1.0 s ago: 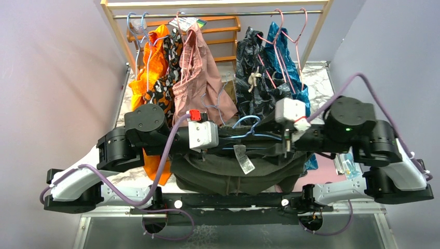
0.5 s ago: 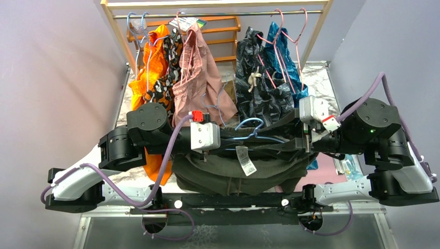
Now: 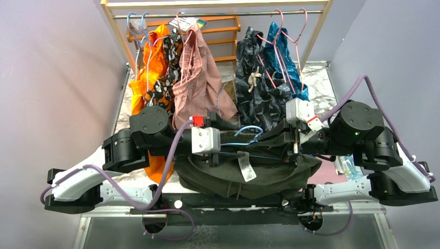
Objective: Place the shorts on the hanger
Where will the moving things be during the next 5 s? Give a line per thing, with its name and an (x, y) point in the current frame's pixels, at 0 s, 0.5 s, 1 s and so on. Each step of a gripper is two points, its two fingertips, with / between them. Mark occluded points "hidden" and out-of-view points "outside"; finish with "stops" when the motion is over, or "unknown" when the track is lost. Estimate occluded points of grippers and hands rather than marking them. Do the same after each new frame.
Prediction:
olive green shorts: (246, 168) (266, 150) (273, 147) (281, 147) (296, 144) (296, 142) (294, 143) (296, 133) (299, 116) (290, 117) (260, 116)
light blue hanger: (252, 145) (281, 120) (280, 118) (283, 121) (310, 121) (306, 121) (306, 123) (316, 111) (329, 90) (297, 87) (255, 84)
robot's left gripper: (244, 132)/(246, 154) (196, 107)/(210, 142) (203, 109)/(219, 139) (227, 116)/(240, 138) (222, 114)/(234, 127) (215, 120)/(216, 121) (193, 124)/(194, 125) (188, 126)/(188, 127) (187, 127)/(188, 127) (190, 127)/(190, 127) (194, 128)/(196, 129)
robot's right gripper: (247, 143)/(247, 143) (284, 110)/(284, 110) (276, 93)/(276, 93) (284, 114)/(284, 114) (317, 110)/(317, 110) (309, 111)/(309, 111) (310, 111)/(310, 111) (365, 109)/(365, 109) (342, 79)/(342, 79) (310, 76)/(310, 76) (243, 79)/(243, 79)

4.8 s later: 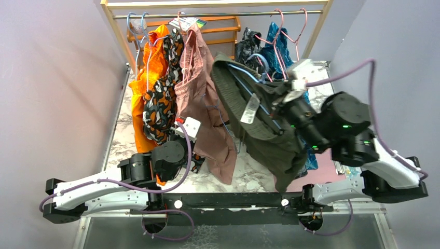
olive green shorts: (263, 120) (256, 110) (249, 100) (247, 96) (246, 98) (244, 100) (243, 95) (242, 90) (241, 94) stops
light blue hanger: (255, 91) (255, 72) (255, 54) (252, 49) (250, 52) (247, 54) (248, 48) (247, 43) (243, 46) stops
robot's left gripper: (194, 128)/(195, 128) (194, 127)/(195, 128) (197, 126)/(200, 128) (200, 128)/(204, 130) (208, 130)/(218, 139) (208, 137)/(222, 152) stops
robot's right gripper: (258, 81)/(258, 81) (255, 47)/(255, 47) (257, 48)/(257, 48) (252, 46)/(252, 46) (252, 45)/(252, 45) (248, 48)/(248, 48) (251, 40)/(251, 40) (250, 34)/(250, 34) (242, 37)/(248, 36) (251, 44)/(264, 42) (249, 75)/(260, 71)

